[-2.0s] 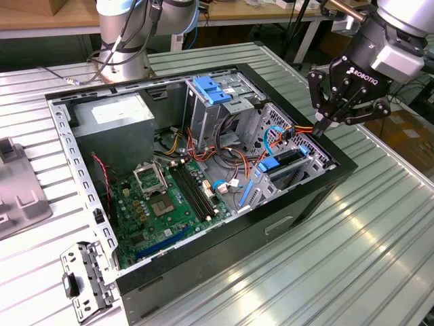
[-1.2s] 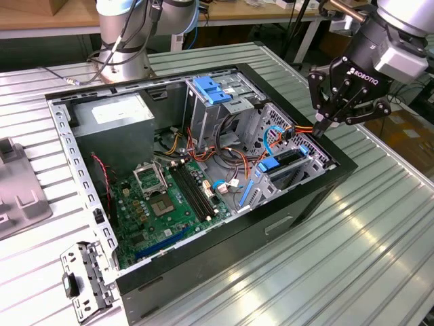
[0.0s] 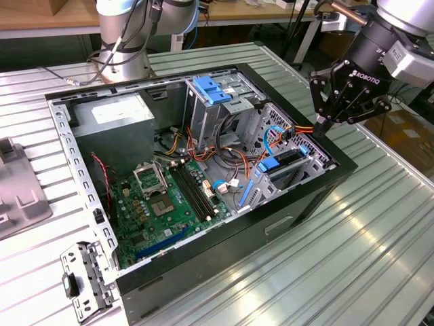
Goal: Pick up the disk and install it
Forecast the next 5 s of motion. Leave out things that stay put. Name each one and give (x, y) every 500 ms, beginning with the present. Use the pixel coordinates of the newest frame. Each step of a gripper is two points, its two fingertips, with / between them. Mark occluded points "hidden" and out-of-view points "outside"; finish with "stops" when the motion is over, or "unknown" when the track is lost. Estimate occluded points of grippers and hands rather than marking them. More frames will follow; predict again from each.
gripper: (322, 130)/(322, 130) (322, 130)/(323, 130) (323, 130)/(323, 130) (323, 130)/(323, 130) (324, 130)/(324, 130) (322, 130)/(325, 130) (317, 129)/(330, 131) (315, 128)/(333, 131) (317, 127)/(335, 131) (320, 126)/(338, 129) (324, 125)/(341, 128)

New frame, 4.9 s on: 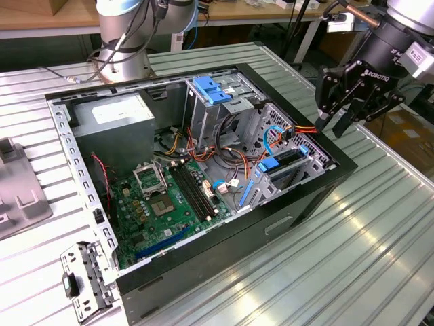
gripper: (323, 125)/(340, 128) (326, 124)/(343, 127) (330, 122)/(347, 125) (334, 120)/(350, 124) (337, 119)/(353, 123) (340, 118)/(356, 121) (342, 117)/(357, 120) (337, 117)/(353, 121) (330, 116)/(346, 120) (325, 116)/(341, 120) (323, 117)/(339, 120)

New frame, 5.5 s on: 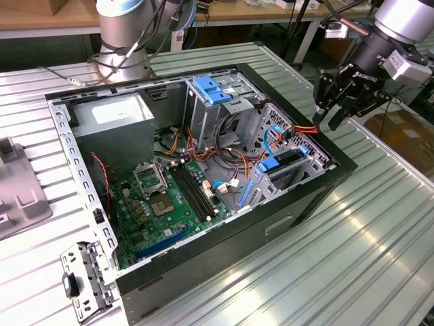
gripper: (321, 118)/(336, 122) (320, 121)/(335, 124) (318, 123)/(333, 126) (317, 124)/(332, 127) (318, 124)/(331, 127) (323, 125)/(326, 126) stops

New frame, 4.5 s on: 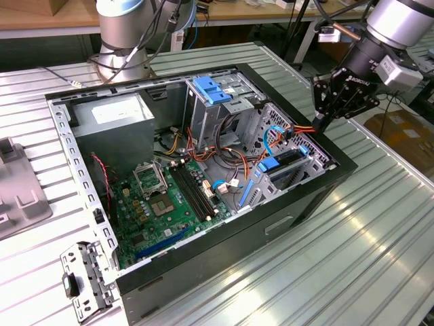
multicoloured SATA power cable: (290, 132) (290, 132) (289, 133) (287, 133) (285, 134) (284, 135) (281, 136) (278, 137) (277, 138) stops
gripper: (321, 123)/(325, 124) (320, 123)/(324, 124) (319, 123)/(323, 124) (316, 125)/(320, 125) (314, 126)/(317, 126) (311, 127)/(315, 127) (309, 128)/(312, 129) (306, 129)/(310, 130) (302, 131)/(306, 131) (300, 132)/(304, 132) (298, 133)/(302, 133)

